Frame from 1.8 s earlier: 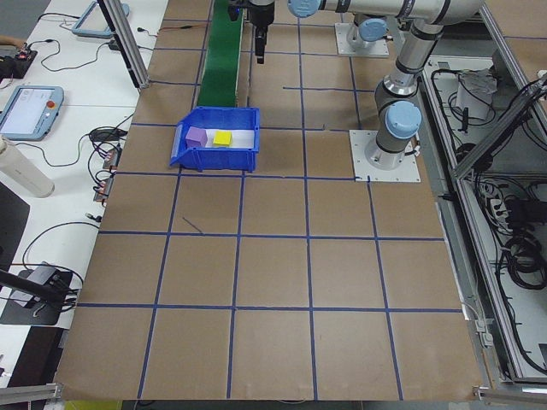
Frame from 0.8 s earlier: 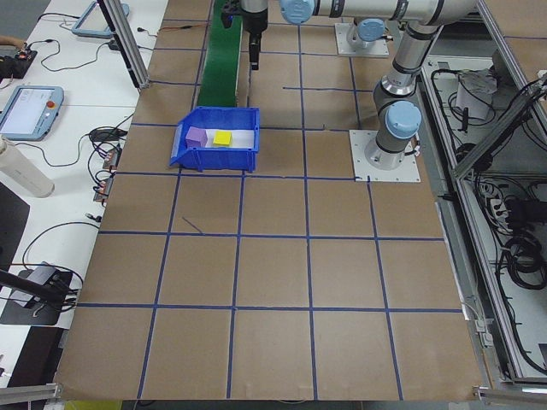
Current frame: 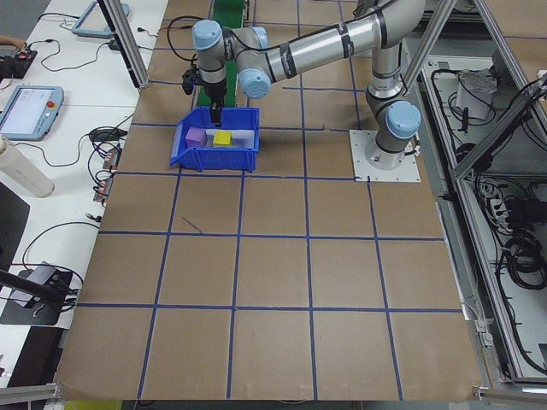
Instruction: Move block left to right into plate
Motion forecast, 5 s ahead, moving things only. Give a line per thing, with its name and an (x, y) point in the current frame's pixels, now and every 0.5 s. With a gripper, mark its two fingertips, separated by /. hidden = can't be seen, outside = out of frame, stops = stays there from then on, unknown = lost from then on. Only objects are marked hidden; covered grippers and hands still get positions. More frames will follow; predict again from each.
yellow block: (222, 139) (222, 139) (222, 139) (219, 132) (213, 116) (208, 101) (212, 92) (215, 83) (217, 80) (218, 77) (219, 72)
robot's left gripper: (218, 125)/(221, 107) (215, 144)/(219, 127) (217, 150)/(221, 132) (220, 147)/(222, 138) (214, 139)/(216, 129) (204, 105)/(207, 96) (209, 83)/(212, 74) (213, 90)/(217, 74) (213, 87)/(217, 71) (207, 76)/(210, 58) (193, 103)/(197, 85)

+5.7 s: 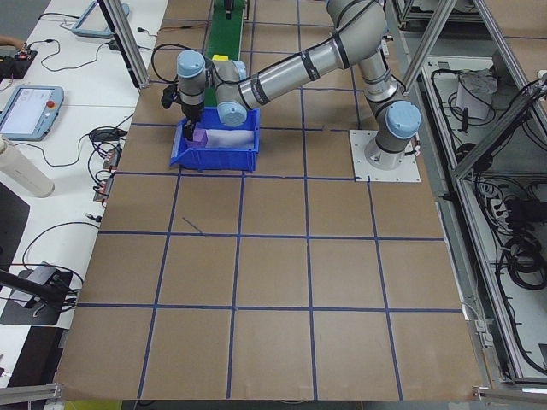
yellow block: (220, 65) (220, 61) (221, 57) (222, 51) (223, 46) (224, 40) hidden hidden hidden hidden hidden
purple block: (197, 138) (197, 138) (196, 138) (199, 126) (207, 104) (215, 82) (216, 86) (217, 86) (218, 81) (219, 75) (220, 69)
robot's left gripper: (190, 139)/(198, 122) (197, 144)/(203, 131) (196, 143)/(200, 135) (194, 130)/(199, 122) (211, 96)/(214, 88) (217, 87)/(219, 78) (216, 95)/(220, 79) (217, 84)/(222, 69) (234, 55)/(239, 39) (253, 54)/(256, 38) (257, 59)/(260, 43)
robot's right gripper: (228, 20)/(230, 12) (222, 31)/(226, 26) (222, 36)/(226, 31) (222, 39)/(226, 35) (221, 39)/(226, 35) (222, 41)/(227, 37) (223, 45)/(226, 42) (220, 25)/(221, 20) outside outside outside

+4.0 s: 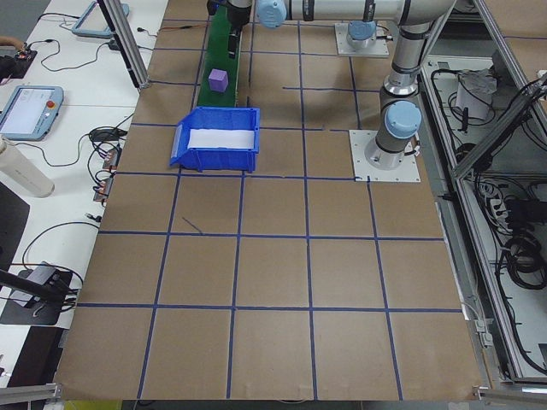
purple block: (218, 80) (219, 75) (220, 69) (220, 65) (221, 60) (222, 55) (222, 50) (223, 46) (223, 42) (224, 37) (225, 34)
robot's left gripper: (236, 54)/(240, 38) (253, 55)/(257, 38) (257, 59)/(260, 43) (259, 58)/(261, 42) (263, 58)/(265, 42) (264, 60)/(266, 43) (264, 64)/(266, 47) (263, 64)/(265, 48) (258, 70)/(259, 52) stops
robot's right gripper: outside outside outside outside outside outside outside outside outside outside (247, 4)/outside

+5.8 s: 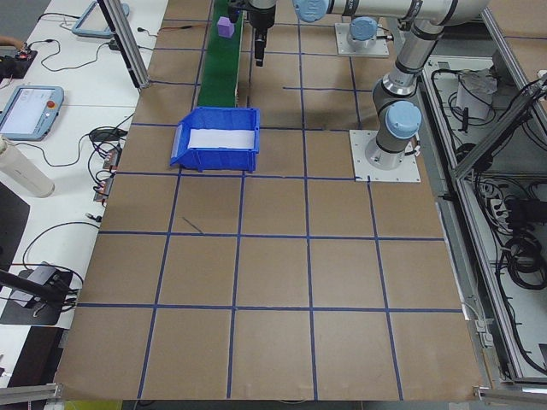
robot's right gripper: (231, 15)/(237, 12) (224, 19)/(233, 17) (220, 24)/(227, 22) (222, 24)/(224, 22) (225, 4)/outside outside outside outside outside outside outside

